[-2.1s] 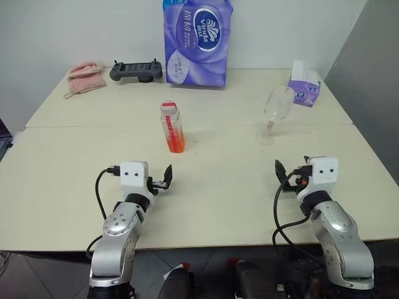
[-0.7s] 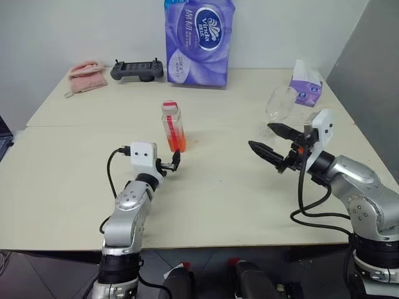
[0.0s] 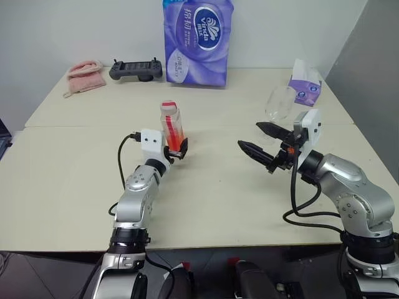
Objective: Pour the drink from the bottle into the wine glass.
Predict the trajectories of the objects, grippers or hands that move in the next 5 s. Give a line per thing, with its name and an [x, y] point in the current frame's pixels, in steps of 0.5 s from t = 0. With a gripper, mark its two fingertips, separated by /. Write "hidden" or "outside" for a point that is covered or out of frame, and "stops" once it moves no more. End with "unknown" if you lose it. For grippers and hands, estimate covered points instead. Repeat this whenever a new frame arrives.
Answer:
clear bottle with red stripe: [173, 128] [173, 128] [173, 128] [173, 128] [174, 128] [178, 130] [197, 140] [216, 150] [219, 156] [218, 169] [224, 161]
bottle cap with red stripe: [169, 107] [169, 107] [169, 107] [169, 107] [170, 107] [175, 108] [195, 118] [216, 128] [219, 134] [219, 147] [223, 139]
left gripper: [156, 136]/[187, 138] [158, 125]/[189, 127] [158, 117]/[190, 118] [160, 110]/[189, 112] [163, 109]/[184, 111] [170, 111]/[190, 115] [196, 121]/[210, 130] [222, 132]/[230, 146] [228, 139]/[235, 154] [232, 151]/[237, 168] [237, 142]/[242, 159]
right gripper: [238, 141]/[256, 123] [237, 140]/[256, 122] [237, 139]/[256, 121] [237, 139]/[256, 121] [237, 139]/[256, 121] [234, 138]/[253, 121] [222, 136]/[238, 120] [209, 134]/[223, 119] [209, 137]/[218, 123] [213, 156]/[217, 133] [211, 147]/[227, 122]

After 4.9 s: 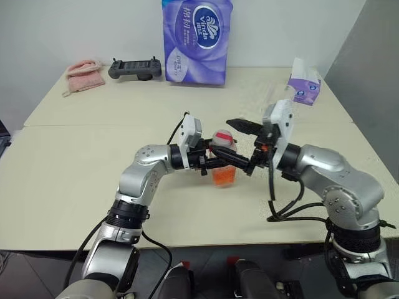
clear bottle with red stripe: [224, 161] [224, 163] [224, 164] [224, 161] [225, 160] [226, 164] [226, 169] [228, 163] [226, 160] [231, 166] [231, 164]
bottle cap with red stripe: [223, 138] [224, 140] [225, 141] [223, 138] [224, 136] [225, 142] [226, 146] [226, 140] [225, 136] [231, 143] [230, 140]
left gripper: [237, 141]/[242, 158] [238, 143]/[243, 160] [239, 145]/[244, 162] [239, 141]/[243, 158] [239, 140]/[244, 157] [240, 146]/[245, 163] [242, 150]/[246, 167] [242, 144]/[246, 160] [241, 142]/[246, 158] [246, 149]/[251, 165] [247, 145]/[251, 161]
right gripper: [209, 147]/[226, 121] [216, 149]/[228, 124] [223, 151]/[229, 127] [224, 152]/[239, 126] [215, 142]/[228, 126] [216, 149]/[222, 132] [235, 158]/[243, 130] [218, 149]/[236, 125] [218, 144]/[229, 128] [228, 151]/[230, 133] [225, 152]/[239, 128]

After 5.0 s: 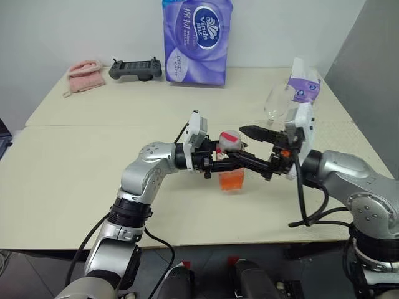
clear bottle with red stripe: [231, 164] [230, 162] [229, 161] [228, 161] [228, 161] [226, 163] [203, 147] [173, 128] [149, 118] [143, 119] [143, 119]
bottle cap with red stripe: [230, 140] [229, 139] [228, 138] [227, 136] [258, 121] [284, 175] stops
left gripper: [247, 145]/[251, 161] [245, 144]/[249, 161] [244, 143]/[249, 160] [244, 143]/[248, 159] [242, 143]/[247, 159] [241, 145]/[246, 160] [208, 130]/[219, 140] [168, 111]/[186, 115] [136, 102]/[157, 101] [128, 104]/[152, 102] [124, 116]/[154, 116]
right gripper: [225, 152]/[239, 128] [218, 144]/[233, 122] [219, 148]/[233, 125] [214, 138]/[223, 125] [242, 121]/[252, 112] [272, 169]/[286, 166] [256, 162]/[274, 151] [238, 152]/[254, 132] [225, 142]/[241, 117] [224, 140]/[241, 116] [223, 144]/[241, 120]

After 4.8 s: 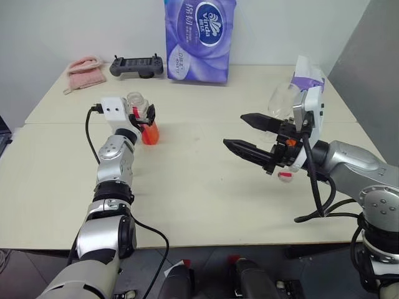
clear wine glass: [276, 114] [276, 114] [276, 114] [276, 114] [276, 114] [268, 113] [226, 116] [200, 121] stops
left gripper: [123, 105]/[153, 104] [125, 133]/[155, 133] [174, 153]/[192, 169] [176, 147]/[194, 164] [179, 142]/[197, 160] [173, 145]/[191, 163] [147, 165]/[170, 179] [133, 175]/[159, 186] [135, 169]/[161, 181] [127, 156]/[154, 164] [115, 135]/[143, 140]
right gripper: [223, 141]/[240, 116] [224, 149]/[241, 126] [262, 154]/[286, 147] [259, 139]/[280, 134] [256, 124]/[275, 122] [256, 121]/[267, 119] [220, 128]/[229, 124] [194, 135]/[207, 128] [188, 148]/[209, 135] [226, 147]/[244, 133] [221, 171]/[233, 145]

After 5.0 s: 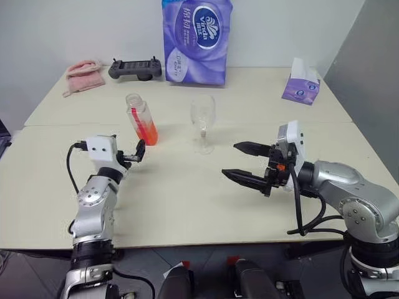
clear bottle with red stripe: [142, 120] [142, 120] [143, 120] [146, 111] [156, 97] [166, 86] [173, 83] [175, 83] [176, 81] [176, 78] [173, 77]
left gripper: [115, 135]/[143, 140] [122, 133]/[147, 135] [130, 130]/[152, 131] [136, 121]/[155, 123] [144, 103]/[161, 110] [149, 86]/[160, 99] [152, 74]/[157, 92] [156, 70]/[158, 89] [158, 66]/[158, 86] [159, 63]/[156, 83] [158, 62]/[155, 81]
right gripper: [221, 171]/[233, 145] [222, 168]/[235, 144] [222, 165]/[237, 143] [223, 158]/[240, 136] [225, 142]/[245, 122] [222, 134]/[243, 114] [221, 130]/[241, 109] stops

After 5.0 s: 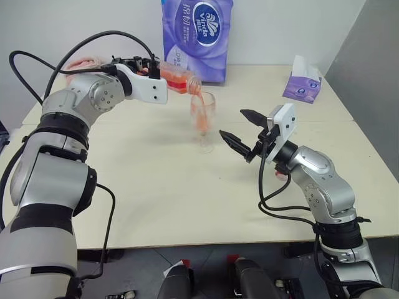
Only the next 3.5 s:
clear bottle with red stripe: [173, 77] [173, 76] [173, 76] [173, 74] [167, 73] [146, 93] [137, 115] [141, 119]
left gripper: [158, 62]/[155, 81] [158, 61]/[154, 80] [158, 61]/[154, 80] [157, 60]/[155, 79] [151, 69]/[159, 83] [135, 103]/[155, 106] [130, 125]/[150, 124] [128, 128]/[154, 127]
right gripper: [219, 130]/[240, 111] [219, 131]/[240, 111] [220, 131]/[240, 111] [220, 131]/[241, 111] [221, 137]/[241, 115] [219, 157]/[236, 132] [217, 167]/[233, 142] [220, 165]/[236, 140]

